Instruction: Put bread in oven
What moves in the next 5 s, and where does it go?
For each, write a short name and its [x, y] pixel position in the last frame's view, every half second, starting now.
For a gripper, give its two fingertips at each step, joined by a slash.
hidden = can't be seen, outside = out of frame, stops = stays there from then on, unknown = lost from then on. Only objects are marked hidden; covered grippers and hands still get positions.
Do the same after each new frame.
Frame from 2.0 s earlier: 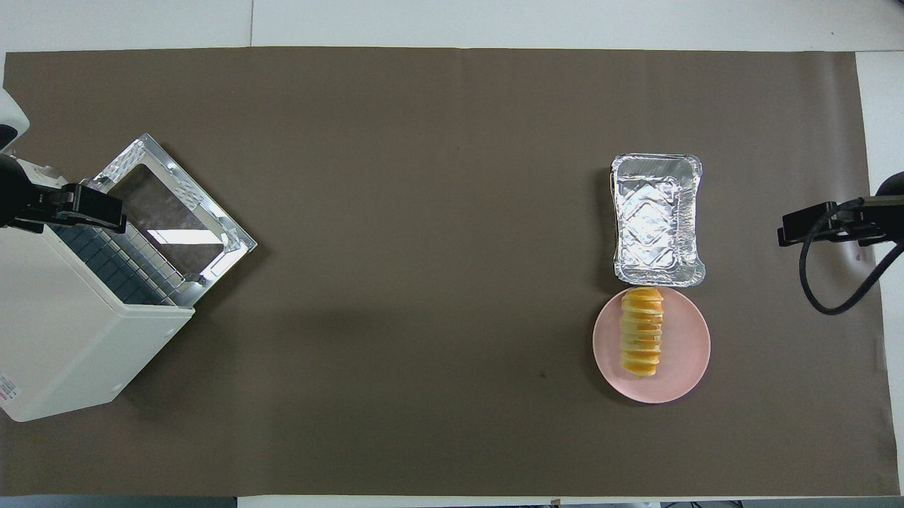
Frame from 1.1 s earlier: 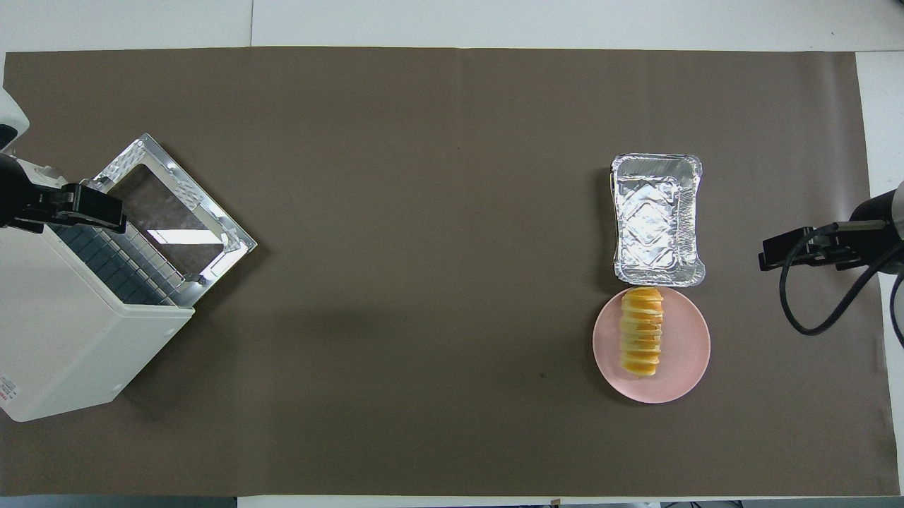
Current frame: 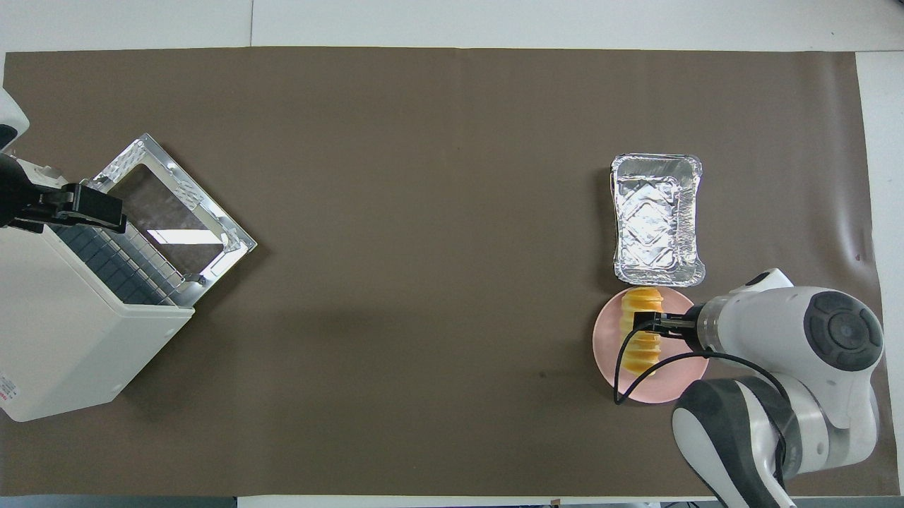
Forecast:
yellow ridged bread loaf: [641, 332] [639, 332] [634, 333] [639, 329] [655, 280] [669, 209] [647, 217] [643, 224] [636, 226] stops
robot's right gripper: [694, 331]/[641, 323] [674, 332]/[625, 322] [645, 334]/[621, 329] [643, 331]/[636, 329] [673, 256]/[667, 255] [665, 205]/[659, 204] [652, 218]/[647, 217] [655, 224]/[641, 223] [694, 209]/[643, 205] [727, 219]/[677, 216] [705, 236]/[672, 234]

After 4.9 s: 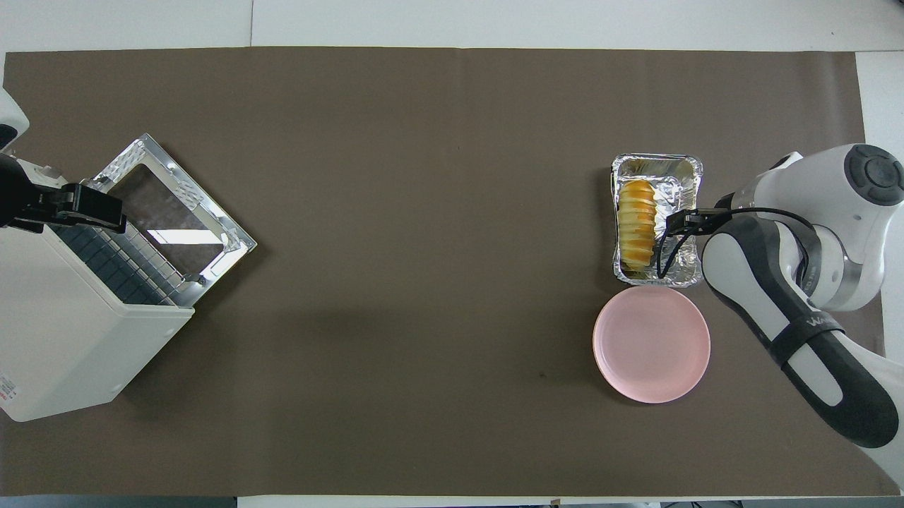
yellow ridged bread loaf: [636, 226] [629, 225] [592, 193] [485, 168] [428, 174] [412, 188] stops
aluminium foil tray: [657, 219] [649, 218] [612, 186] [501, 160] [443, 166] [425, 182] stops
robot's left gripper: [116, 223]/[38, 223] [116, 223]/[38, 223] [116, 223]/[38, 223] [116, 223]/[38, 223] [116, 223]/[38, 223] [116, 223]/[38, 223] [116, 223]/[38, 223] [116, 223]/[38, 223] [133, 224]/[55, 222] [153, 225]/[75, 219] [256, 202]/[184, 197]
robot's right gripper: [711, 234]/[670, 231] [684, 228]/[682, 228] [655, 185]/[654, 185] [544, 171]/[543, 171] [475, 180]/[474, 180] [455, 198]/[455, 198] [471, 199]/[440, 193] [535, 173]/[482, 163] [700, 180]/[635, 174] [805, 232]/[735, 230] [839, 230]/[765, 225]

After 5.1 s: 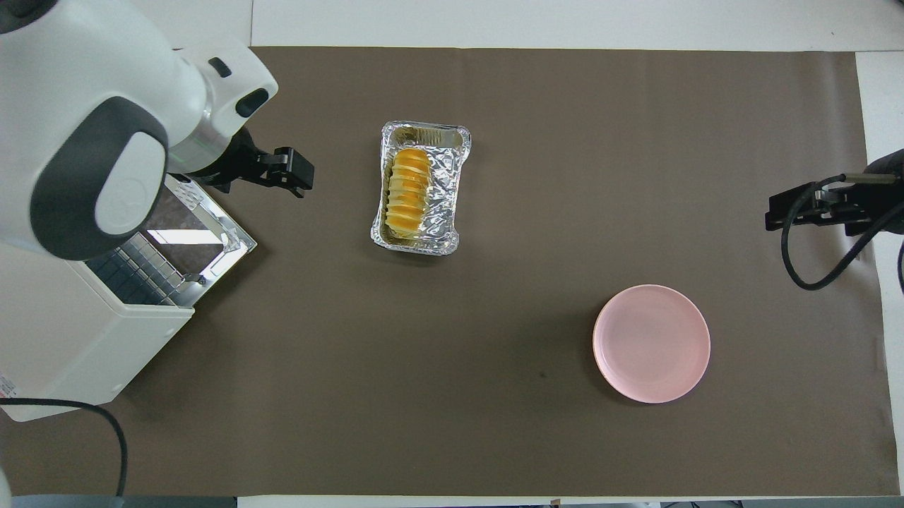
yellow ridged bread loaf: [408, 193] [408, 193] hidden [408, 193] [408, 193] [408, 193] [401, 191] [397, 189] [270, 175] [180, 191] [115, 211]
aluminium foil tray: [421, 188] [421, 188] [421, 188] [421, 188] [421, 188] [421, 188] [414, 185] [385, 175] [281, 166] [191, 182] [125, 203]
robot's left gripper: [291, 189]/[222, 186] [408, 169]/[348, 169] [472, 194]/[418, 193] [490, 213]/[444, 210] [479, 208]/[442, 207] [472, 213]/[445, 213] [455, 210]/[454, 210] [403, 183]/[403, 183] [327, 163]/[326, 164] [241, 168]/[240, 168] [169, 186]/[168, 186]

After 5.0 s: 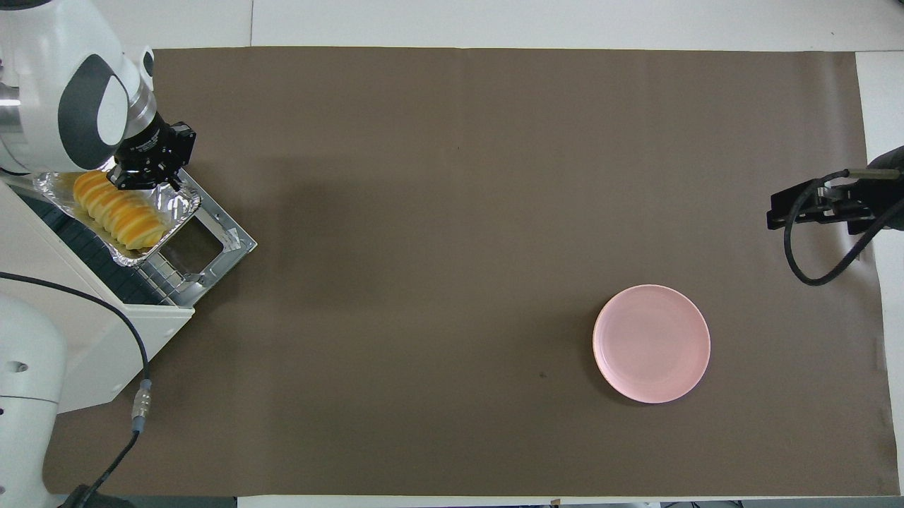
yellow ridged bread loaf: [116, 210] [110, 227] [104, 240] [97, 247] [92, 252] [89, 256] [95, 263] stops
aluminium foil tray: [126, 202] [119, 220] [111, 233] [103, 240] [98, 245] stops
robot's left gripper: [174, 184]/[173, 184] [160, 208]/[159, 209] [151, 211]/[150, 212] [146, 221]/[145, 221] [139, 229]/[139, 230] [132, 240]/[131, 241] [135, 237]/[128, 243] [156, 213]/[111, 245] [141, 184]/[83, 216] [90, 172]/[15, 189] [72, 214]/outside

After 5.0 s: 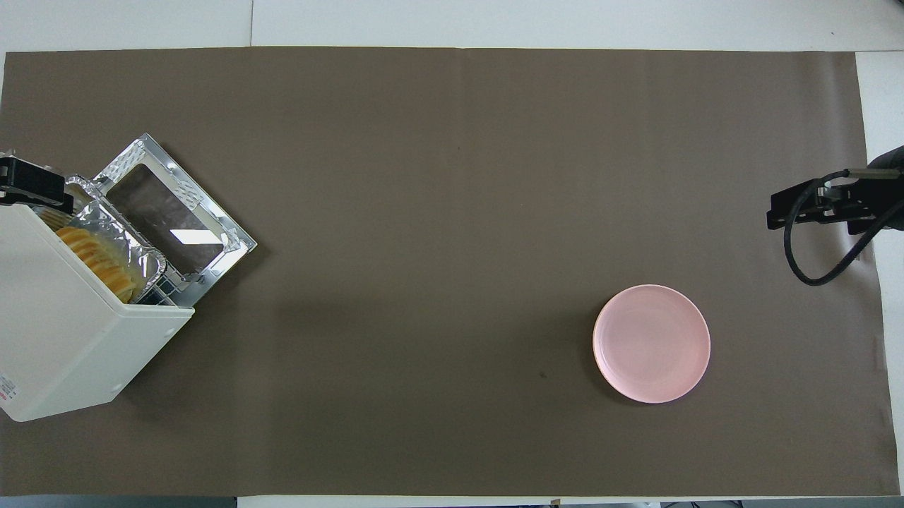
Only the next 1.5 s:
robot's left gripper: [70, 211]/outside [87, 245]/[7, 245] [101, 231]/[21, 228] [97, 234]/[18, 231]

